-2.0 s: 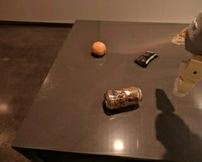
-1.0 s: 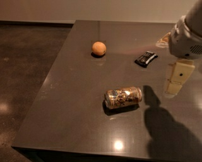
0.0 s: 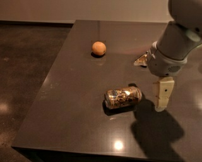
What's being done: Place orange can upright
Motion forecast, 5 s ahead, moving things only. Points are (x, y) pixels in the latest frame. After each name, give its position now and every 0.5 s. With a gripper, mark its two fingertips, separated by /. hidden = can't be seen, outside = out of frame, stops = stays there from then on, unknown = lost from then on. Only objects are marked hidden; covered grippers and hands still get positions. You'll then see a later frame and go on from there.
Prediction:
orange soda can: (123, 98) (123, 98) (123, 98) (123, 98) (123, 98) (123, 98) (122, 99) (124, 92) (126, 84) (129, 76) (130, 72)
robot gripper: (159, 110)/(135, 64) (156, 115)/(130, 71) (152, 119)/(126, 75) (146, 119)/(123, 79) (139, 114)/(123, 84) (134, 110)/(122, 88) (133, 109)/(122, 88) (134, 101)/(123, 81) (137, 91)/(125, 73) (140, 82)/(127, 64) (141, 77)/(126, 59)

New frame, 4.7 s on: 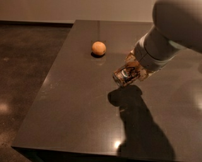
orange soda can: (130, 73) (130, 71) (132, 70) (137, 69) (141, 71) (145, 74) (143, 78) (138, 80) (133, 83) (132, 86) (131, 86)
robot gripper: (141, 79)/(127, 61) (141, 76)/(126, 58) (145, 74)/(128, 57) (150, 72)/(133, 56) (147, 69)/(138, 57) (141, 65)/(143, 59) (136, 67)/(143, 62) (131, 71)/(141, 66) (126, 75)/(137, 70) (124, 80)/(138, 74) (122, 80)/(137, 74)

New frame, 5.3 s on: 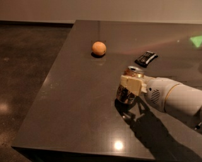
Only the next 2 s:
orange soda can: (130, 85) (128, 83) (126, 84) (124, 86) (123, 87)
robot gripper: (122, 80)/(137, 73) (119, 81)/(137, 73) (116, 83)/(135, 73) (115, 86)/(134, 75) (114, 88)/(133, 76)

